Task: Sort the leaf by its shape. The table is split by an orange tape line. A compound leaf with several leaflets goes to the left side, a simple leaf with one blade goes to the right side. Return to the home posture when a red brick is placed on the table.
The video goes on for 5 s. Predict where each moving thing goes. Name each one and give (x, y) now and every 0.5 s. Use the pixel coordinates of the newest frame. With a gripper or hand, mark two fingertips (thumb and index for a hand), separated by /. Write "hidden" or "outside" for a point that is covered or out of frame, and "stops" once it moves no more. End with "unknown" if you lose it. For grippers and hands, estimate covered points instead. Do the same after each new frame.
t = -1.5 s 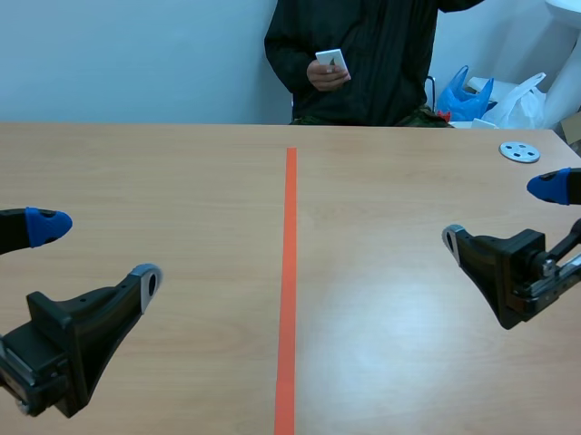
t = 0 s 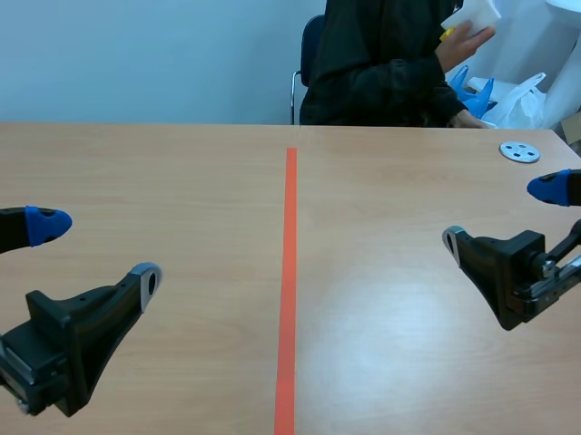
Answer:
white card with curved fern leaf: (470, 17) (432, 37) (394, 57) (356, 77) (285, 295) (287, 329) (287, 329) (287, 329) (287, 329) (288, 329) (346, 264)
hand on the left: (469, 24)/(494, 31) (429, 44)/(449, 52) (389, 63)/(404, 74) (350, 82)/(359, 95) (271, 295)/(276, 315) (255, 313)/(243, 361) (392, 64)/(393, 70) (389, 121)/(393, 127) (392, 121)/(398, 126) (396, 120)/(404, 126) (404, 91)/(413, 97)
hand on the right: (474, 125)/(488, 128) (476, 124)/(491, 127) (479, 123)/(493, 127) (481, 122)/(495, 127) (479, 123)/(494, 127) (481, 123)/(495, 127) outside (488, 116)/(492, 125) (488, 119)/(494, 127) (488, 122)/(496, 128) (458, 78)/(464, 92)
robot's right gripper: (453, 232)/(532, 189) (453, 232)/(532, 189) (453, 232)/(532, 189) (453, 232)/(532, 189) (453, 232)/(532, 189) (453, 232)/(532, 189) (420, 269)/(491, 220) (337, 317)/(395, 257) (266, 348)/(317, 287) (277, 333)/(291, 315) (292, 303)/(295, 299)

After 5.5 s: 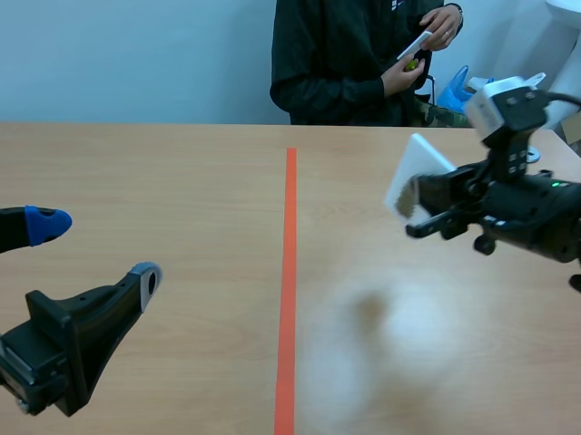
white card with curved fern leaf: (419, 183) (491, 191) (498, 222) (496, 228) stops
white card with oval-leaflet sprig: (414, 45) (412, 50) (415, 50) (415, 53) (411, 52) (398, 46) (396, 46) (389, 48) (303, 238) (283, 334) (282, 334)
hand on the left: (412, 56)/(423, 61) (403, 66)/(416, 67) (405, 67)/(421, 64) (404, 68)/(421, 65) (403, 67)/(418, 67) (401, 65)/(412, 69) (402, 65)/(412, 70) (393, 70)/(401, 79) (289, 243)/(281, 265) (303, 314)/(263, 323) (378, 170)/(366, 187)
hand on the right: (421, 24)/(424, 45) (421, 33)/(422, 52) (440, 31)/(441, 43) (434, 35)/(436, 47) (434, 48)/(433, 61) (442, 72)/(436, 90) (442, 82)/(434, 101) (450, 103)/(442, 114) (453, 121)/(447, 121) stops
robot's right gripper: (424, 178)/(428, 177) (492, 187)/(496, 187) (499, 215)/(502, 215) (483, 220)/(509, 220) (490, 149)/(559, 146) (457, 162)/(527, 148) (400, 225)/(477, 198) (393, 238)/(473, 212) (393, 235)/(473, 210) (393, 235)/(474, 209) (354, 263)/(431, 223)

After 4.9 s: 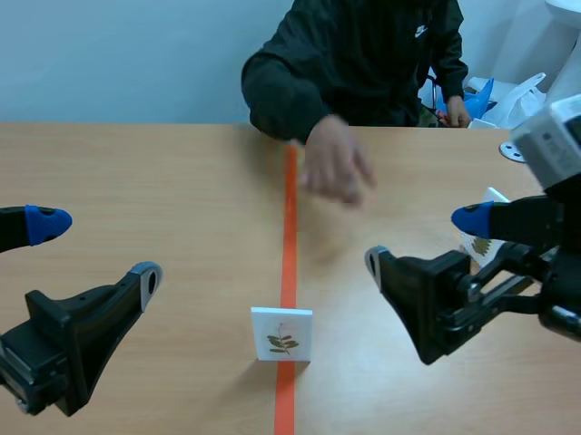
white card with oval-leaflet sprig: (282, 334) (282, 334) (282, 334) (282, 334) (282, 334) (282, 332) (322, 259) (417, 245) (458, 263) (487, 271) (508, 266)
white card with feathery fern frond: hidden hidden hidden hidden hidden hidden hidden (456, 113) (440, 58) (424, 47) (424, 46)
hand on the left: (372, 183)/(356, 203) (403, 119)/(409, 125) (398, 122)/(404, 128) (400, 122)/(407, 128) (400, 122)/(407, 128) (403, 123)/(409, 128) (405, 124)/(411, 129) (405, 124)/(411, 129) (418, 80)/(427, 85) (415, 62)/(426, 66) (408, 59)/(421, 65)
hand on the right: (454, 122)/(448, 122) outside outside outside (486, 38)/(487, 52) (441, 100)/(448, 106) (436, 113)/(444, 121) (448, 103)/(456, 107) (448, 51)/(454, 55) (437, 35)/(438, 46) (436, 34)/(438, 45)
robot's left gripper: (71, 227)/(151, 267) (71, 227)/(152, 267) (71, 227)/(151, 267) (71, 227)/(151, 267) (71, 227)/(151, 267) (71, 227)/(151, 267) (70, 222)/(151, 261) (69, 218)/(150, 257) stops
robot's right gripper: (373, 254)/(452, 220) (305, 297)/(370, 250) (267, 357)/(321, 294) (253, 368)/(305, 305) (271, 347)/(294, 319) (283, 338)/(286, 334) (323, 261)/(326, 258) (416, 247)/(419, 245) (456, 265)/(460, 264) (488, 269)/(492, 268) (508, 265)/(513, 265)

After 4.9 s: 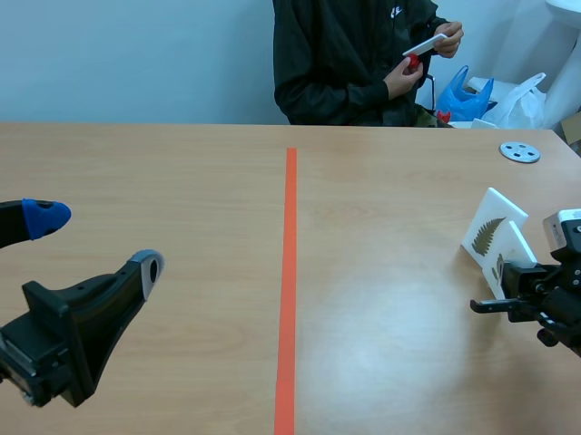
white card with feathery fern frond: (425, 45) (423, 48) (421, 47) (422, 48) (421, 48) (420, 49) (420, 50) (390, 75) (321, 199) (290, 287) (291, 308)
hand on the left: (409, 59)/(421, 65) (407, 60)/(420, 64) (406, 60)/(420, 63) (406, 60)/(420, 63) (406, 60)/(420, 63) (405, 60)/(420, 63) (405, 62)/(420, 65) (380, 91)/(389, 101) (320, 204)/(310, 223) (339, 230)/(317, 252) (410, 166)/(393, 187)
hand on the right: (437, 34)/(438, 44) (436, 34)/(440, 46) (438, 33)/(442, 43) (439, 33)/(442, 43) (439, 34)/(441, 44) (438, 34)/(440, 45) (442, 34)/(450, 43) (445, 72)/(460, 85) (436, 105)/(455, 121) (430, 110)/(448, 125) (430, 109)/(449, 125)
robot's right gripper: (508, 265)/(513, 265) (503, 269)/(518, 268) (505, 243)/(564, 244) (504, 204)/(579, 194) (464, 197)/(547, 173) (354, 259)/(431, 226) (358, 255)/(435, 223) (367, 255)/(444, 216) (367, 255)/(444, 216) (369, 256)/(445, 216) (370, 260)/(446, 219)

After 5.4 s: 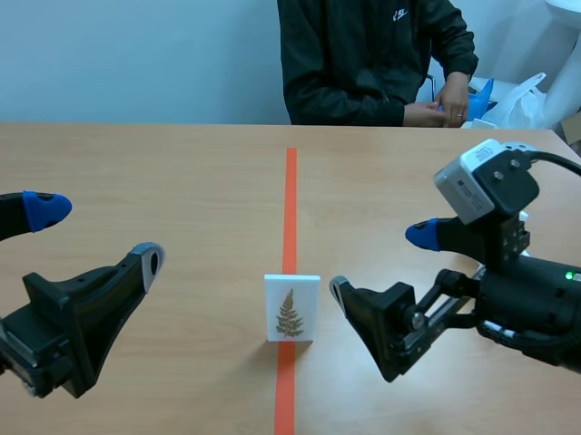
white card with feathery fern frond: (291, 308) (291, 308) (291, 308) (291, 308) (294, 306) (332, 297) (407, 287) (482, 276) (514, 275) (516, 281) (514, 287)
hand on the left: (438, 105)/(447, 116) (419, 125)/(426, 130) (418, 125)/(425, 130) (418, 125)/(425, 130) (418, 125)/(425, 130) (418, 125)/(425, 130) (418, 125)/(425, 130) (418, 125)/(425, 130) (418, 125)/(425, 130) (418, 125)/(425, 130) outside
hand on the right: (438, 107)/(449, 124) (435, 126)/(447, 132) (443, 127)/(454, 133) (443, 127)/(454, 133) (443, 127)/(454, 133) (443, 127)/(454, 133) (443, 127)/(454, 133) (443, 127)/(454, 133) (443, 127)/(454, 133) (443, 126)/(453, 132) (440, 119)/(450, 127)
robot's left gripper: (71, 212)/(153, 247) (71, 212)/(153, 247) (71, 212)/(153, 247) (71, 212)/(153, 248) (71, 212)/(153, 248) (71, 212)/(153, 247) (71, 212)/(153, 247) (71, 212)/(153, 247) (71, 212)/(153, 247) (74, 206)/(155, 242) (75, 199)/(156, 235)
robot's right gripper: (337, 282)/(406, 237) (293, 313)/(350, 263) (273, 341)/(323, 282) (265, 335)/(294, 300) (278, 321)/(283, 315) (320, 281)/(323, 278) (393, 239)/(396, 238) (479, 276)/(483, 275) (509, 275)/(514, 274) (508, 279)/(512, 279) (504, 289)/(511, 289)

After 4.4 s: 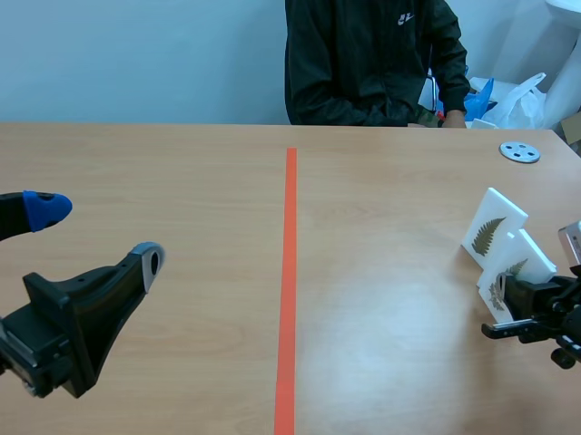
white card with feathery fern frond: (517, 280) (514, 286) (512, 292) stops
tall white card with grass spike: hidden hidden hidden hidden hidden hidden (455, 116) (442, 96) (421, 62) (361, 64) (295, 228)
hand on the left: (418, 125)/(425, 130) outside outside outside outside outside outside outside (405, 78)/(415, 83) (355, 90)/(362, 107) (300, 247)/(283, 259)
hand on the right: (443, 127)/(454, 133) (441, 121)/(450, 128) (439, 114)/(447, 123) (437, 110)/(444, 119) (436, 109)/(443, 116) (444, 108)/(453, 111) (452, 107)/(463, 106) (448, 85)/(454, 88) (437, 49)/(430, 62) (458, 125)/(472, 131) (449, 129)/(462, 135)
robot's left gripper: (72, 211)/(153, 247) (75, 199)/(156, 235) (75, 199)/(156, 235) (75, 199)/(156, 236) (75, 199)/(156, 236) (77, 205)/(157, 243) (77, 205)/(157, 244) (77, 205)/(157, 244) (78, 210)/(158, 249) stops
robot's right gripper: (508, 277)/(512, 276) (507, 288)/(513, 288) (499, 287)/(513, 287) (502, 240)/(537, 238) (498, 163)/outside (481, 134)/(561, 112) (478, 140)/(557, 120) (412, 231)/(475, 187) (409, 240)/(473, 194) (410, 234)/(475, 190) (410, 230)/(475, 187)

